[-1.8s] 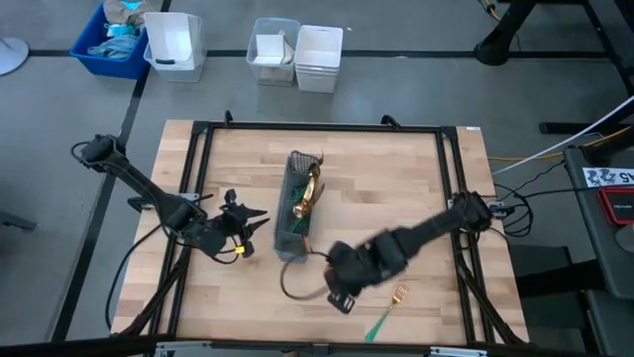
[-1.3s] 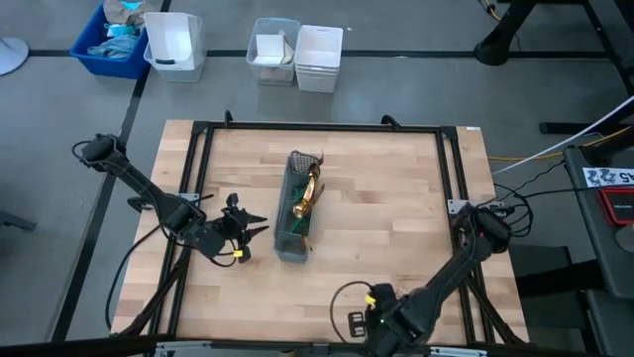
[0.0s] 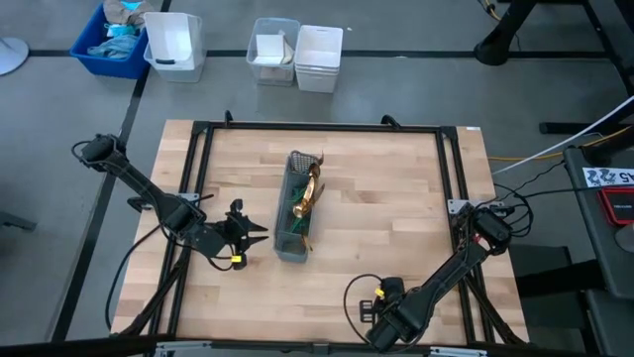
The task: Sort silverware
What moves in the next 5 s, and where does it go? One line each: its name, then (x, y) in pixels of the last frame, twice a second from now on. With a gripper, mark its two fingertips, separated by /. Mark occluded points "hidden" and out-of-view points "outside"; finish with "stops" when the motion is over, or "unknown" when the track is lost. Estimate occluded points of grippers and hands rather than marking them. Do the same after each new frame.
gold fork with green handle: hidden hidden hidden hidden (369, 301) (362, 294) (360, 291) (356, 289) (353, 288) (349, 282) (349, 267)
robot's left gripper: (268, 231)/(269, 237) (268, 231)/(269, 237) (268, 231)/(269, 237) (268, 231)/(269, 237) (268, 231)/(269, 237) (259, 220)/(259, 226) (252, 214)/(252, 221) (251, 214)/(251, 220) (250, 214)/(251, 220) stops
robot's right gripper: (385, 311)/(390, 311) (386, 311)/(392, 311) (385, 311)/(390, 311) (386, 309)/(387, 309) (372, 301)/(372, 301) (363, 286)/(363, 286) (363, 285)/(363, 285) (356, 286)/(362, 285) (352, 284)/(359, 282) (352, 283)/(354, 283) (350, 261)/(350, 260)

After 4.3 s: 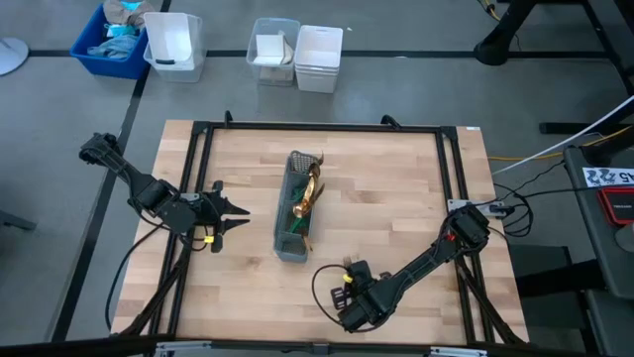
gold fork with green handle: (350, 288) (349, 273) (336, 226) (309, 169) (284, 130) (284, 139) (284, 148) (283, 154) stops
robot's left gripper: (250, 214)/(250, 220) (249, 213)/(249, 219) (245, 208)/(245, 214) (245, 208)/(245, 214) (244, 208)/(244, 214) (244, 208)/(244, 214) (238, 172)/(241, 177) (243, 142)/(247, 147) (256, 131)/(259, 135) (262, 126)/(266, 130) (270, 130)/(271, 131)
robot's right gripper: (354, 284)/(354, 284) (351, 274)/(352, 274) (332, 224)/(333, 224) (311, 143)/(312, 143) (282, 125)/(283, 125) (283, 144)/(283, 143) (282, 145)/(282, 144) stops

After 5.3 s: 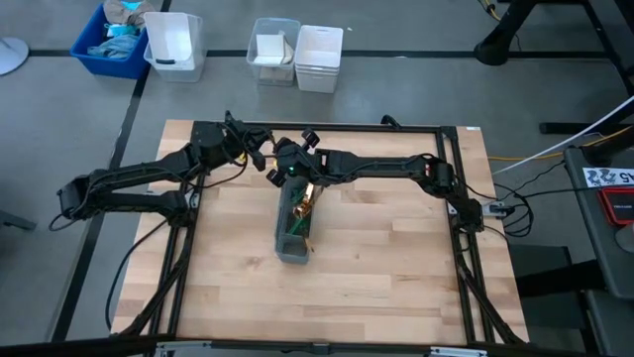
gold fork with green handle: (285, 158) (289, 163) (293, 169) (296, 174) stops
robot's left gripper: (271, 130)/(271, 130) (274, 130)/(274, 131) (281, 142)/(281, 143) (281, 144)/(282, 146) (271, 141)/(273, 146) (232, 167)/(233, 173) (245, 185)/(245, 190) stops
robot's right gripper: (279, 148)/(280, 148) (278, 149)/(282, 145) (281, 149)/(285, 143) (303, 155)/(308, 147) (356, 158)/(363, 152) (383, 171)/(389, 167) (328, 217)/(329, 210) (350, 194)/(351, 187) (373, 196)/(374, 190) (386, 196)/(386, 190) (397, 197)/(397, 191)

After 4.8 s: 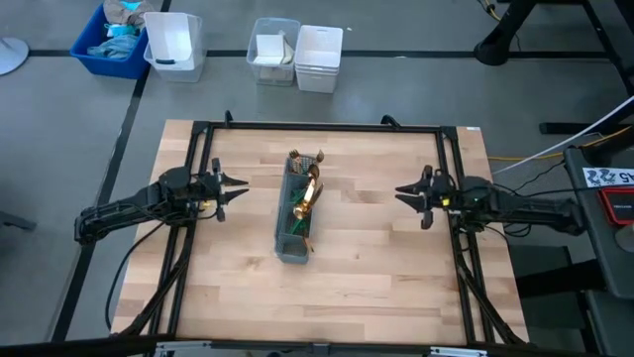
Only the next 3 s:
robot's right gripper: (395, 196)/(395, 190) (399, 199)/(400, 193) (403, 187)/(404, 181) stops

